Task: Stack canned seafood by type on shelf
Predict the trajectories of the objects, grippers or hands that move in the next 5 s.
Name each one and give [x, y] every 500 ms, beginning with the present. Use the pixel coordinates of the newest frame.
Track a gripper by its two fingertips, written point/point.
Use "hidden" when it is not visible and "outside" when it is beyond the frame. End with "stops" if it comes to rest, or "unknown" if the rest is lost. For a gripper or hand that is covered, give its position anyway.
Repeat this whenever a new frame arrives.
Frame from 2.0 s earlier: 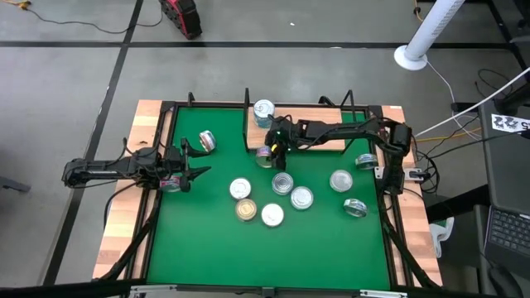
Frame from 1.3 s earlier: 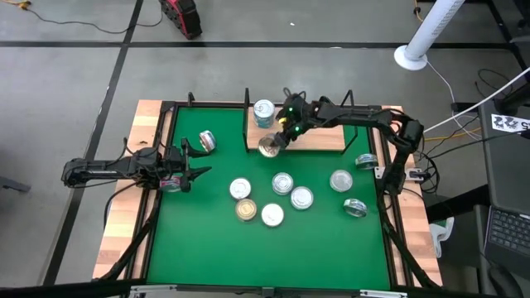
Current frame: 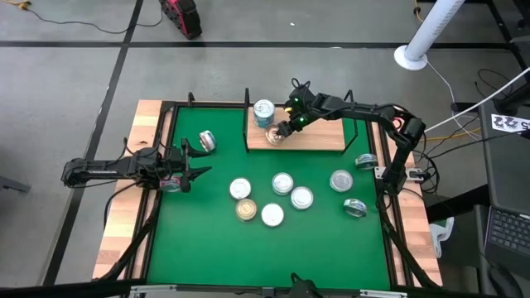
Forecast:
robot's left gripper: [211, 155]/[211, 168] [211, 155]/[211, 168] [211, 155]/[211, 168] [211, 155]/[211, 168] [211, 155]/[211, 168] [211, 155]/[211, 168] [209, 152]/[209, 163] [205, 154]/[205, 166] [194, 173]/[195, 184] [170, 176]/[172, 188] [176, 173]/[178, 185]
robot's right gripper: [278, 133]/[283, 131] [278, 133]/[284, 130] [278, 133]/[286, 129] [278, 133]/[287, 130] [283, 131]/[293, 129] [282, 135]/[291, 134] [283, 136]/[291, 133] [286, 135]/[294, 131] stops

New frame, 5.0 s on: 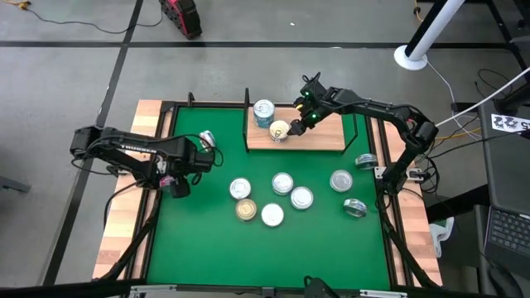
silver can with pink label: [171, 183] [171, 183] [171, 183] [172, 189] [175, 200] stops
robot's left gripper: [176, 173]/[178, 185] [175, 174]/[176, 186] [178, 175]/[178, 186] [178, 175]/[178, 186] [181, 185]/[181, 188] [181, 195]/[181, 196] [187, 210]/[192, 216] [188, 208]/[192, 213] [182, 207]/[187, 212] [180, 207]/[185, 212] [181, 208]/[181, 208]
robot's right gripper: [288, 134]/[295, 129] [292, 138]/[298, 132] [292, 138]/[298, 132] [295, 136]/[301, 130] [299, 147]/[303, 137] [299, 162]/[302, 150] [299, 178]/[300, 165] [299, 187]/[299, 171] [299, 192]/[297, 176] stops

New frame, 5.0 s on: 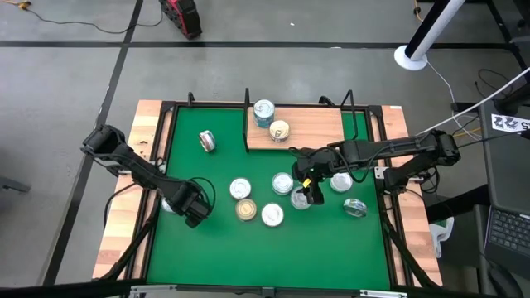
silver can with pink label: [171, 203] [193, 205] [214, 202] [237, 197] [250, 197] [256, 194] [262, 192] [269, 186] [276, 181] [287, 169] [299, 142]
silver can with pink label: [240, 189] [240, 189] [241, 188] [248, 183] [252, 178] stops
robot's left gripper: [181, 208]/[181, 208] [200, 214]/[200, 214] [225, 210]/[225, 210] [240, 205]/[240, 205] [253, 195]/[253, 195] [259, 192]/[259, 192] [260, 192]/[260, 192] [260, 192]/[260, 192] [261, 187]/[261, 193] [261, 180]/[262, 187] [261, 179]/[262, 187]
robot's right gripper: [297, 192]/[295, 176] [293, 195]/[291, 179] [280, 195]/[277, 179] [274, 197]/[269, 182] [268, 198]/[262, 184] [266, 197]/[260, 183] [266, 197]/[260, 183] [266, 195]/[262, 186] [272, 192]/[268, 184] [293, 169]/[291, 161] [306, 139]/[306, 132]

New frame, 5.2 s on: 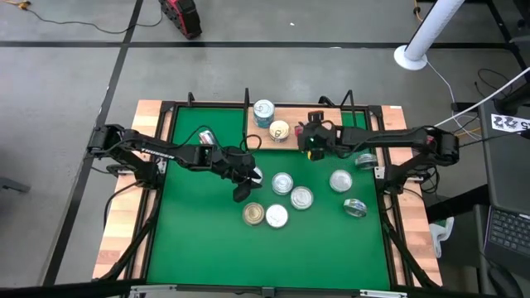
silver can with pink label: [303, 131] [299, 123] stops
robot's left gripper: [261, 179]/[262, 187] [261, 179]/[262, 187] [261, 179]/[262, 187] [261, 179]/[262, 187] [261, 180]/[262, 187] [253, 190]/[252, 199] [249, 186]/[247, 194] [251, 182]/[250, 189] [251, 182]/[251, 182] [256, 182]/[256, 182] [263, 182]/[263, 182]
robot's right gripper: [306, 134]/[306, 127] [301, 126]/[302, 119] [301, 130]/[302, 120] [302, 129]/[303, 117] [304, 128]/[305, 116] [310, 142]/[312, 129] [303, 157]/[303, 144] [301, 161]/[301, 148] [291, 186]/[289, 172] [277, 191]/[273, 178] [273, 186]/[269, 174]

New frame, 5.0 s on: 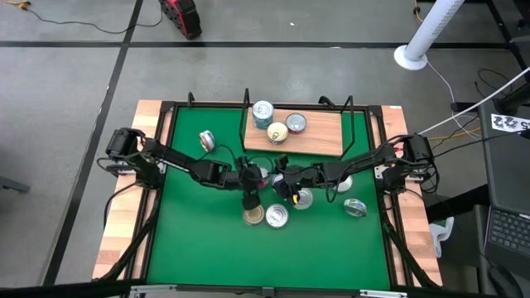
silver can with pink label: [260, 176] [267, 178] [270, 179] [279, 169] [291, 153] [301, 126] [297, 121] stops
robot's left gripper: [263, 182]/[263, 182] [271, 180]/[271, 180] [272, 181]/[272, 181] [271, 177]/[273, 182] [267, 167]/[269, 175] stops
robot's right gripper: [273, 186]/[269, 174] [272, 183]/[269, 171] [274, 180]/[271, 170] [276, 178]/[275, 171] [295, 158]/[294, 151] [305, 128]/[306, 121] [301, 121]/[302, 114] [300, 121]/[300, 114] [300, 122]/[301, 114] [301, 125]/[301, 112] [302, 126]/[302, 113]

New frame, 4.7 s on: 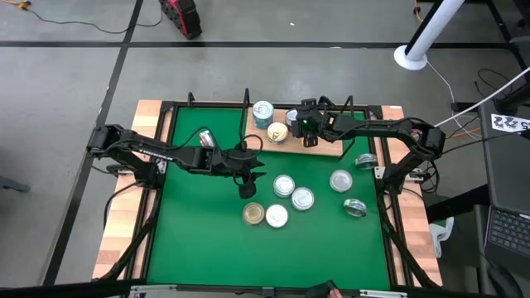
robot's left gripper: [265, 166]/[266, 174] [265, 166]/[266, 174] [265, 166]/[266, 174] [252, 154]/[256, 159] [240, 142]/[245, 147] [230, 135]/[235, 139] [220, 129]/[231, 134] [203, 136]/[217, 135] [204, 142]/[217, 138] stops
robot's right gripper: [301, 125]/[301, 112] [304, 129]/[303, 116] [302, 125]/[301, 112] [308, 127]/[308, 114] [309, 128]/[310, 115] [309, 128]/[310, 115] [309, 128]/[310, 115] [307, 131]/[308, 118] [306, 132]/[307, 119] stops

